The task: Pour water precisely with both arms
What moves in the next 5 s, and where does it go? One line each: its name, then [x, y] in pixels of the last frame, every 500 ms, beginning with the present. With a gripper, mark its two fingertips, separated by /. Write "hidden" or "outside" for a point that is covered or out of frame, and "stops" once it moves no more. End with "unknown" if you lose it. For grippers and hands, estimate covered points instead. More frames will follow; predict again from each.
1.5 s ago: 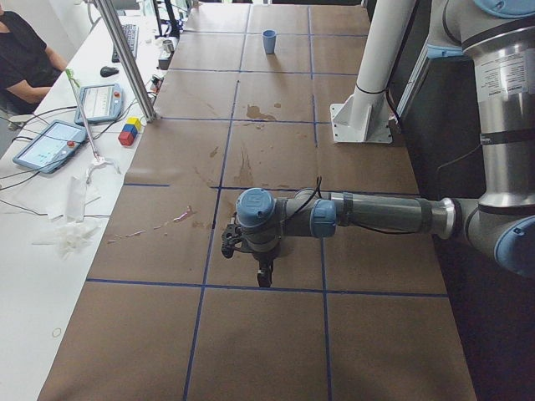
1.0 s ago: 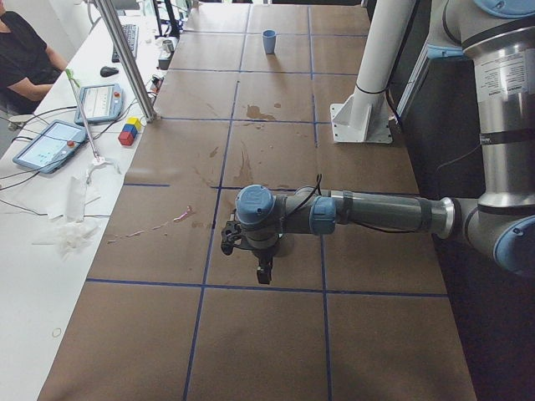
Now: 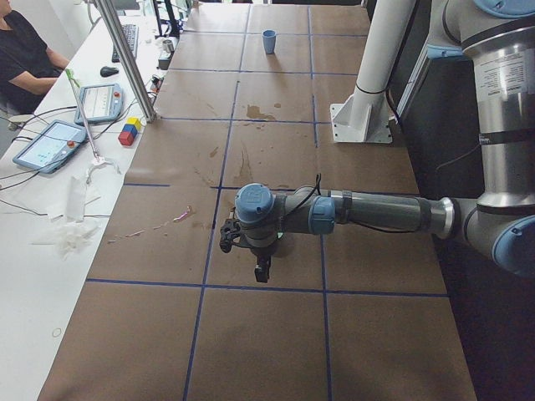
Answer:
light green bowl: [269, 232] [269, 232] [269, 232] [269, 232] [269, 232] [269, 231] [262, 208] [256, 173] [264, 138] [270, 122] [274, 119]
robot's left gripper: [265, 276]/[271, 248] [266, 269]/[271, 242] [266, 256]/[268, 231] [264, 254]/[266, 231] [269, 252]/[270, 234] [269, 242]/[269, 241] [256, 214]/[256, 213] [259, 172]/[260, 171] [271, 141]/[271, 140] [276, 131]/[276, 130] [276, 126]/[276, 126]

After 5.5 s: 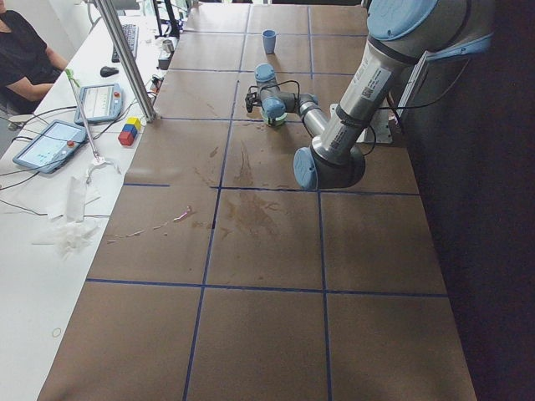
robot's left gripper: [274, 126]/[274, 122] [274, 127]/[274, 112] stops
robot's right gripper: [289, 1]/outside [288, 4]/outside [285, 15]/[282, 11] [284, 30]/[282, 24] [283, 36]/[282, 29] [281, 39]/[280, 30] [278, 41]/[278, 32] [274, 42]/[275, 32] stops

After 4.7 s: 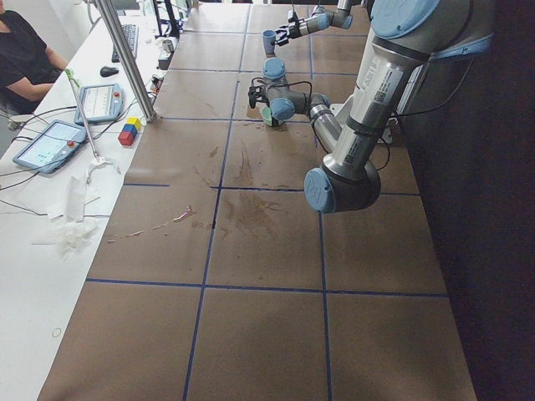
blue cup: [269, 42] [269, 42] [269, 42] [269, 42] [269, 41] [268, 41] [267, 40] [266, 40] [264, 44] [262, 47] [262, 53]
robot's left gripper: [276, 126]/[276, 109] [276, 127]/[276, 110] [276, 128]/[276, 111] [276, 128]/[276, 111] [275, 128]/[275, 111] [275, 128]/[275, 111] [275, 128]/[275, 110] [275, 127]/[274, 110] [275, 128]/[274, 110] [274, 130]/[274, 113] [273, 138]/[272, 120]
robot's right gripper: [271, 44]/[272, 34] [271, 46]/[272, 36] [271, 46]/[272, 36] [271, 47]/[271, 37] [270, 46]/[270, 35] [268, 46]/[269, 35] [266, 46]/[267, 36] [264, 45]/[265, 36] [262, 45]/[262, 36] [260, 46]/[260, 37] [260, 59]/[258, 49]

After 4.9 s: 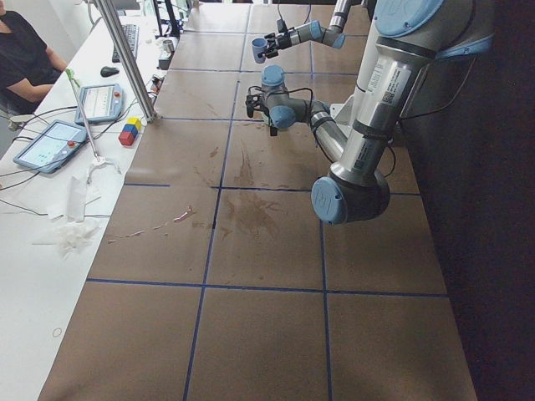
blue cup: [260, 50] [267, 63] [272, 72] [273, 75] [273, 78] stops
robot's left gripper: [274, 135]/[273, 118] [272, 143]/[271, 126] stops
robot's right gripper: [259, 55]/[257, 45] [265, 71]/[262, 60] [273, 82]/[270, 69] [274, 85]/[270, 71] [272, 89]/[269, 74] [270, 87]/[266, 71] [269, 85]/[265, 69] [270, 85]/[266, 70] [270, 88]/[266, 74] stops

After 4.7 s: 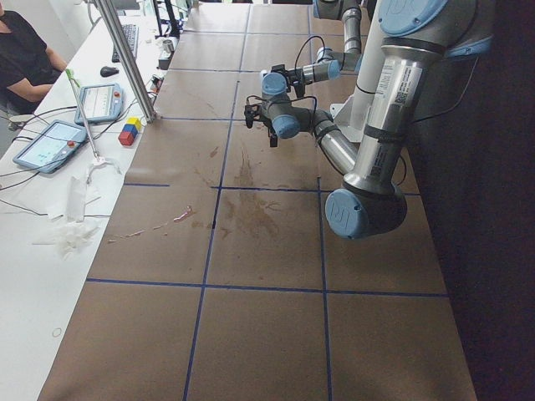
blue cup: [270, 81] [270, 80] [269, 79] [269, 75] [270, 68] [270, 61] [269, 54] [266, 46] [264, 39] stops
robot's right gripper: [270, 89]/[265, 77] [269, 86]/[265, 76] [269, 85]/[265, 76] [268, 86]/[264, 72] [268, 87]/[264, 71] [270, 72]/[267, 59] [270, 60]/[269, 49] [268, 45]/[268, 36] [263, 40]/[264, 31] [260, 44]/[261, 35] [259, 45]/[261, 36]

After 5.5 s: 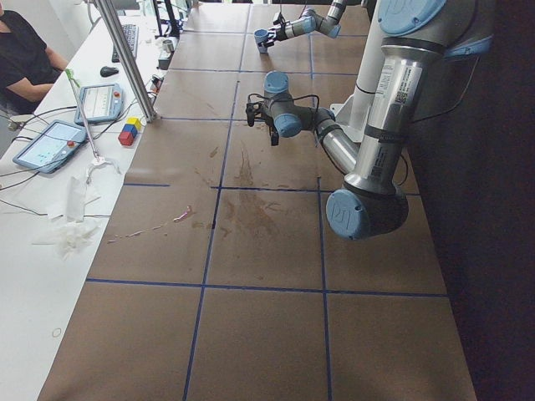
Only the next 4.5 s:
robot's left gripper: [274, 145]/[272, 126] [274, 144]/[272, 126] [274, 143]/[272, 124] [275, 143]/[273, 125] [279, 137]/[276, 119] [282, 127]/[279, 111] [281, 128]/[278, 114] [280, 128]/[276, 114] [279, 128]/[276, 115] [279, 128]/[277, 119]
robot's right gripper: [259, 45]/[261, 37] [259, 45]/[262, 36] [258, 38]/[261, 30] [254, 26]/[258, 17] [251, 19]/[254, 10] [250, 10]/[252, 0] outside outside outside outside

